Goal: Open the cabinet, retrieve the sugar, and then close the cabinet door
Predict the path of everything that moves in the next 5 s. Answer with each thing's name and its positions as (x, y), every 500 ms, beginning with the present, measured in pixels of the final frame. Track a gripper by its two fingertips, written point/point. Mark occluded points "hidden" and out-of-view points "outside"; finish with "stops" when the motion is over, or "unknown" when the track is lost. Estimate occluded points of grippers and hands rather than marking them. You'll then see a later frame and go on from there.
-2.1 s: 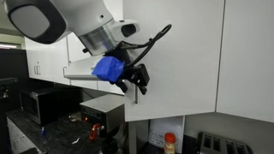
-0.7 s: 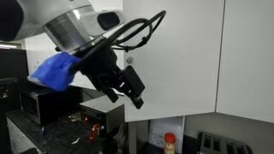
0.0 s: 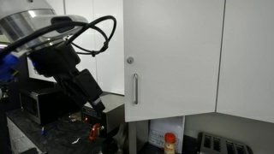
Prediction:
gripper: (101, 111)/(84, 106) (92, 92)/(78, 91) (96, 83)/(83, 83) (102, 84)/(90, 85) (111, 92)/(100, 94) (123, 92)/(113, 98) (130, 85)/(120, 93) (130, 85)/(120, 93) (131, 82)/(122, 90) (136, 68)/(128, 81) (141, 61)/(134, 78)

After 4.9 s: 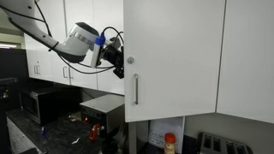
gripper: (139, 63)/(132, 78) (146, 58)/(139, 77) (147, 56)/(140, 76) (148, 55)/(141, 77) (149, 54)/(142, 77) (148, 57)/(142, 76) (146, 59)/(140, 72) (153, 63)/(146, 72) (156, 64)/(148, 71) stops

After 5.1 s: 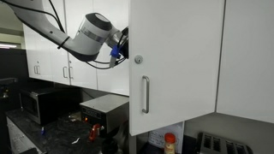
gripper: (156, 65)/(148, 71) (156, 68)/(146, 74) (158, 71)/(148, 75) (160, 72)/(149, 75) (159, 70)/(148, 72) (159, 69)/(147, 70) (162, 67)/(149, 68) (163, 66)/(150, 67) (165, 70)/(152, 70) (166, 72)/(153, 72) (167, 72)/(154, 72)

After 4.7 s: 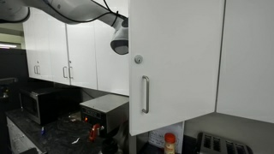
sugar canister: hidden hidden hidden hidden hidden hidden hidden hidden (120, 70) (114, 73) (111, 77)
gripper: (167, 72)/(153, 72) (166, 72)/(155, 73) (165, 72)/(157, 73) (166, 72)/(158, 73) (164, 73)/(155, 74) (156, 79)/(148, 81) (146, 77)/(139, 79) (132, 69)/(126, 71) (124, 68)/(118, 70) (117, 72)/(111, 72) (115, 76)/(109, 76)

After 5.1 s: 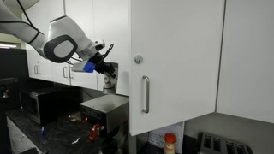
sugar canister: (110, 78) (112, 81) (112, 84) stops
gripper: (114, 77)/(108, 76) (117, 80)/(110, 80) (116, 83)/(110, 83) (116, 83)/(108, 83) (117, 82)/(105, 83) (118, 82)/(105, 83) (116, 82)/(103, 83) (110, 80)/(97, 82) (108, 76)/(97, 78) (109, 74)/(101, 78) (109, 68)/(104, 74)

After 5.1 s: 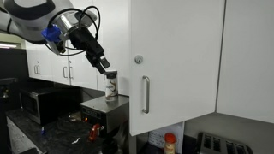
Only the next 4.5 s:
white cabinet door: (175, 62) (175, 62) (175, 62) (175, 62) (175, 62) (174, 61) (173, 60) (174, 58) (175, 55) (176, 54)
gripper: (109, 67)/(104, 73) (107, 57)/(106, 65) (104, 48)/(107, 58) (98, 34)/(105, 49) (110, 17)/(115, 35) (130, 18)/(128, 34) (140, 31)/(132, 41) (136, 39)/(126, 46) (136, 53)/(124, 58) (141, 59)/(128, 63)

